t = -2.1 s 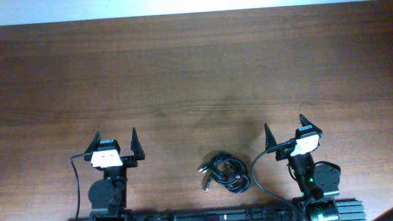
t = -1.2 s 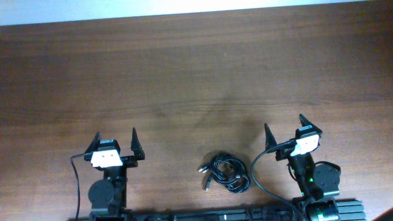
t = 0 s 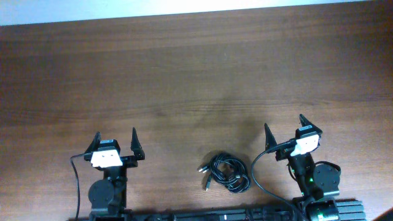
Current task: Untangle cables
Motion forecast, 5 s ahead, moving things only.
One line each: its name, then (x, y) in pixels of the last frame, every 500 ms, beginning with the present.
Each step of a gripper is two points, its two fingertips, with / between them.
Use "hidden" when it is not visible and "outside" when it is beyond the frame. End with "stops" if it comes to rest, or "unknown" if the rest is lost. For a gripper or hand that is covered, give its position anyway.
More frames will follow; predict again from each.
robot's left gripper: (100, 132)/(133, 129) (100, 132)/(133, 129) (96, 134)/(131, 130) (93, 136)/(129, 132) (92, 131)/(128, 128) (92, 130)/(129, 127) (89, 128)/(127, 125) (90, 126)/(128, 125) (96, 120)/(133, 121) (92, 119)/(131, 120) (101, 112)/(137, 115)

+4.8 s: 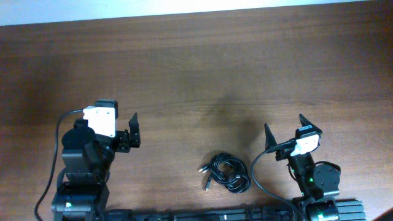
robot's left gripper: (99, 112)/(135, 115) (105, 107)/(142, 115) (110, 111)/(145, 119) (110, 111)/(146, 120) (111, 112)/(146, 120) (113, 110)/(147, 119) (113, 110)/(147, 119) (113, 110)/(147, 119) (113, 110)/(147, 119) (128, 102)/(159, 117) (178, 116)/(197, 140)

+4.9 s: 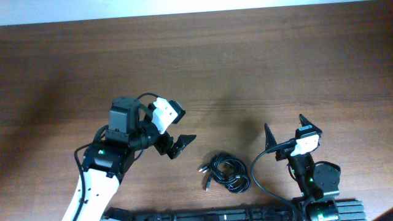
tangled black cable bundle: (227, 173) (226, 173) (225, 173) (227, 138) (229, 104) (227, 108) (235, 110) (238, 75) (234, 79) (225, 77) (221, 78)
robot's left gripper: (176, 112)/(195, 137) (200, 144)/(214, 168) (210, 147)/(221, 168) (208, 121)/(209, 122) (213, 93)/(213, 93) (213, 95)/(213, 95) (232, 101)/(232, 101) (187, 74)/(218, 84) (190, 74)/(208, 90) (216, 82)/(228, 98) (224, 80)/(228, 82)
robot's right gripper: (267, 124)/(298, 115) (267, 124)/(298, 115) (267, 124)/(299, 115) (267, 124)/(299, 115) (267, 124)/(299, 115) (263, 143)/(293, 126) (242, 121)/(246, 114) (268, 65)/(268, 65) (255, 95)/(255, 95) (251, 83)/(251, 83) (247, 89)/(247, 89)

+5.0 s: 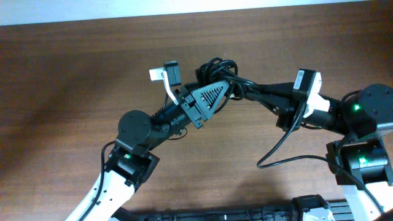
tangled black cable bundle: (221, 78) (223, 89) (224, 100) (223, 101) (204, 81) (216, 88) (235, 102) (230, 93) (206, 69) (228, 79) (251, 90)
robot's left gripper: (224, 80)/(228, 82) (222, 91)/(224, 93) (219, 94)/(221, 96) (211, 91)/(214, 93) (189, 78)/(191, 78) (211, 90)/(213, 92) (224, 92)/(225, 94) (215, 85)/(217, 86) (191, 71)/(193, 71) (217, 86)/(218, 88) (239, 96)/(241, 98)
robot's right gripper: (247, 89)/(247, 89) (248, 91)/(259, 75) (247, 122)/(255, 99) (250, 109)/(250, 108) (264, 89)/(264, 89) (247, 130)/(256, 102) (248, 113)/(249, 107) (251, 98)/(251, 97) (258, 92)/(289, 64) (256, 96)/(290, 60) (291, 61)/(339, 49)

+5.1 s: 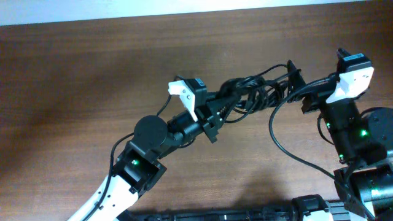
tangled black cable bundle: (255, 92) (244, 97) (241, 108) (250, 120) (245, 113) (228, 93) (233, 90) (240, 94) stops
robot's left gripper: (237, 93)/(239, 94) (237, 101)/(239, 104) (234, 104)/(235, 108) (250, 118)/(251, 121) (247, 109)/(249, 112) (212, 83)/(214, 84) (225, 75)/(227, 77) (237, 85)/(239, 87) (202, 67)/(204, 68) (234, 83)/(235, 84) (191, 77)/(222, 96)
robot's right gripper: (295, 59)/(342, 49) (263, 95)/(300, 62) (246, 132)/(266, 89) (244, 148)/(257, 102) (273, 85)/(312, 60) (265, 96)/(302, 68) (242, 132)/(256, 94) (247, 112)/(247, 112) (242, 131)/(252, 95) (243, 109)/(245, 101) (247, 88)/(247, 88)

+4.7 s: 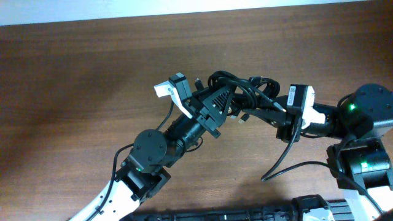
tangled black cable bundle: (244, 93) (242, 97) (239, 101) (241, 100) (238, 103) (230, 102) (214, 79) (231, 102) (237, 104) (239, 98) (236, 121)
robot's left gripper: (233, 82)/(235, 83) (161, 78)/(196, 92) (176, 69)/(209, 88) (195, 71)/(224, 91) (224, 89)/(237, 123) (217, 125)/(222, 144) (210, 86)/(212, 90) (225, 137)/(226, 139) (233, 116)/(235, 152) (203, 89)/(226, 134) (216, 80)/(236, 115)
robot's right gripper: (243, 105)/(243, 105) (246, 91)/(246, 91) (241, 114)/(241, 114) (242, 113)/(242, 113) (242, 115)/(242, 115) (244, 109)/(244, 109) (240, 110)/(251, 78) (245, 89)/(264, 69) (245, 91)/(245, 91) (246, 87)/(246, 87) (242, 113)/(242, 112)

